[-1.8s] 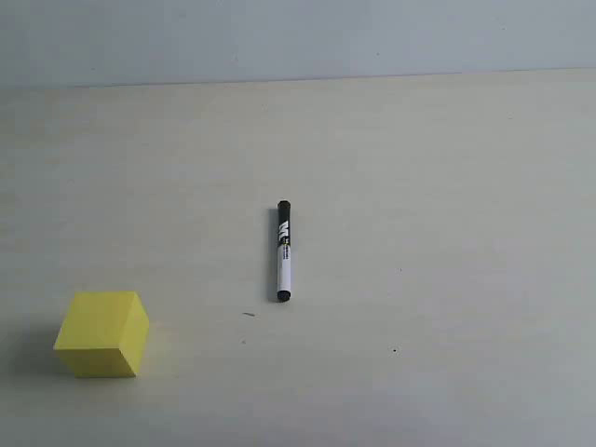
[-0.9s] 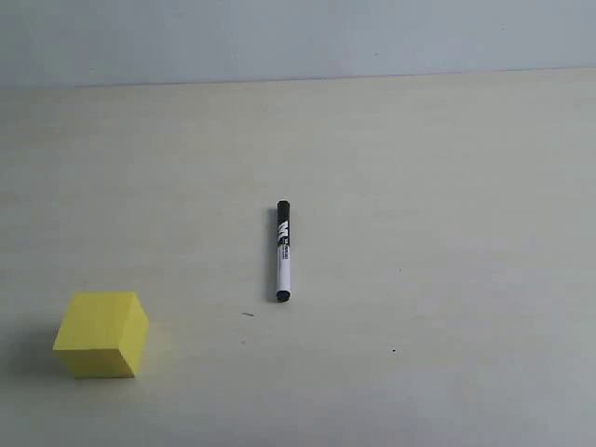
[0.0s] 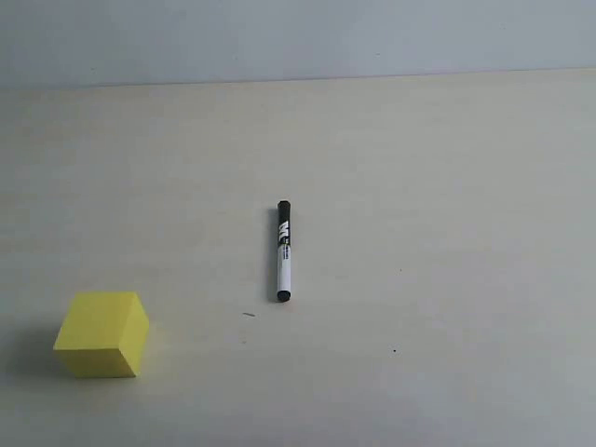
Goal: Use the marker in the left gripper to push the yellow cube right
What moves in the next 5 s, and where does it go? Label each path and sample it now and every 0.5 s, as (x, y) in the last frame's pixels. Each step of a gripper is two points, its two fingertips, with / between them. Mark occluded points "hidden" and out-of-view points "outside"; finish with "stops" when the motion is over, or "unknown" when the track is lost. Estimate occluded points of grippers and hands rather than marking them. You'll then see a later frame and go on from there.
black and white marker: (284, 250) (284, 250) (284, 250) (284, 250) (284, 250) (284, 250) (284, 250) (284, 250) (284, 250) (282, 219) (280, 187)
robot's left gripper: outside (166, 82)/(209, 91) (225, 120)/(275, 125) (257, 196)/(306, 200) (254, 235)/(302, 241) (257, 250)/(304, 255) (257, 250)/(305, 255) (259, 248)/(307, 252) (260, 248)/(307, 252) (259, 255)/(306, 259) (275, 256)/(291, 258)

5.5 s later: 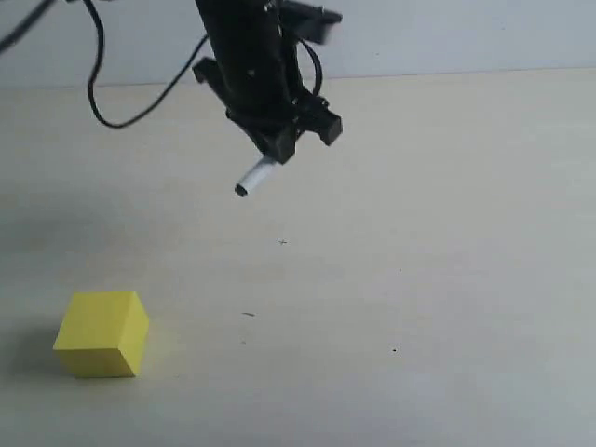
black and white marker: (277, 155) (162, 191) (46, 228) (0, 276) (0, 291) (0, 294) (0, 307) (0, 324) (2, 328) (10, 336) (21, 343)
yellow cube: (101, 334) (101, 334) (101, 334) (101, 334) (101, 334) (101, 334) (101, 334) (101, 334) (105, 335) (125, 336) (141, 337)
robot's left gripper: (273, 154)/(288, 161) (79, 130)/(85, 148) outside outside outside outside outside outside outside (21, 324)/(11, 343) (8, 331)/outside

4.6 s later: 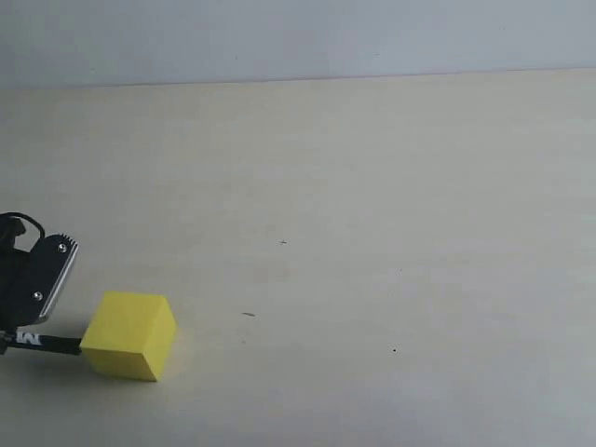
black and white marker: (11, 338) (24, 344) (36, 350) (74, 345) (40, 335) (112, 325) (132, 322) (143, 322) (112, 331) (131, 344) (145, 329)
yellow cube: (128, 336) (144, 337) (160, 337) (182, 334) (186, 334) (217, 333) (237, 334) (255, 335) (266, 336) stops
robot's left gripper: (6, 329)/outside (29, 328)/(18, 347) (29, 339)/(20, 359) (66, 343)/(58, 364) (32, 328)/(24, 348) (106, 319)/(97, 338) (69, 312)/(59, 331) (157, 318)/(146, 338) (104, 324)/(93, 343) (126, 338)/(120, 358) (143, 324)/(136, 344)

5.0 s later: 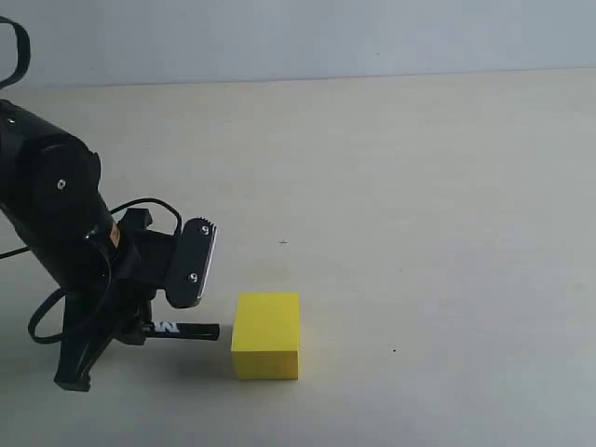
black and white marker: (145, 329) (176, 330) (210, 321) (194, 322) (226, 313) (226, 314) (237, 317) (275, 335) (276, 344) (286, 348) (295, 346)
yellow cube: (266, 336) (300, 339) (324, 338) (326, 338) (333, 335) (369, 337) (385, 339) (397, 345) (401, 347) (423, 347) (438, 347)
robot's left gripper: (143, 324)/(136, 344) (184, 318)/(178, 338) (208, 318)/(204, 339) (194, 317)/(189, 337) (227, 308)/(222, 328) (219, 310)/(213, 330) (230, 303)/(224, 322) (280, 326)/(275, 347) (250, 340)/(245, 361) (316, 335)/(312, 356) (267, 340)/(262, 360)

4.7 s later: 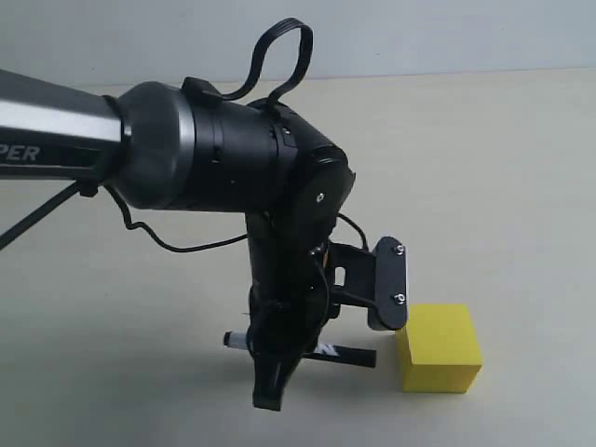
black and white marker: (300, 349) (292, 344) (284, 338) (317, 332) (350, 327) (374, 321) (362, 317) (349, 312) (329, 291) (303, 260) (277, 229)
yellow cube: (438, 347) (438, 347) (438, 347) (455, 346) (473, 344) (487, 343) (487, 343) (487, 343) (490, 343) (494, 344) (498, 344)
robot's left gripper: (296, 342)/(291, 363) (268, 339)/(263, 359) (280, 332)/(275, 352) (325, 338)/(320, 359) (336, 344)/(332, 365) (369, 319)/(368, 340) (334, 318)/(332, 338) (342, 312)/(340, 332) (369, 295)/(368, 315) (328, 283)/(330, 302) (254, 185)/(270, 194)

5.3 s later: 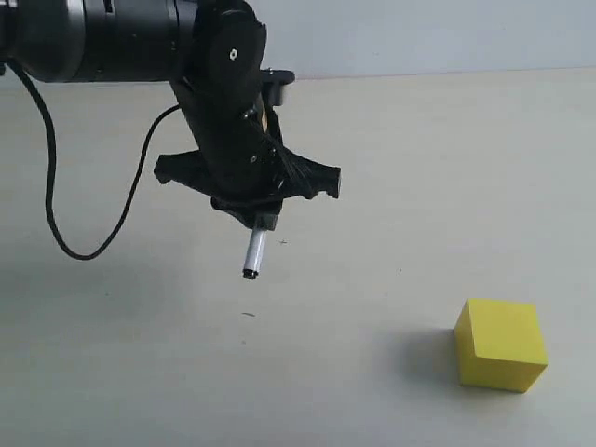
black and white marker: (263, 220) (271, 240) (279, 259) stops
robot's left gripper: (259, 219)/(278, 221) (271, 273)/(289, 273) (278, 264)/(295, 262) (278, 270)/(296, 268) (281, 268)/(298, 266) (280, 274)/(297, 272) (279, 273)/(296, 271) (277, 273)/(297, 271) (269, 273)/(307, 269) (259, 258)/(301, 254) (269, 176)/(271, 176)

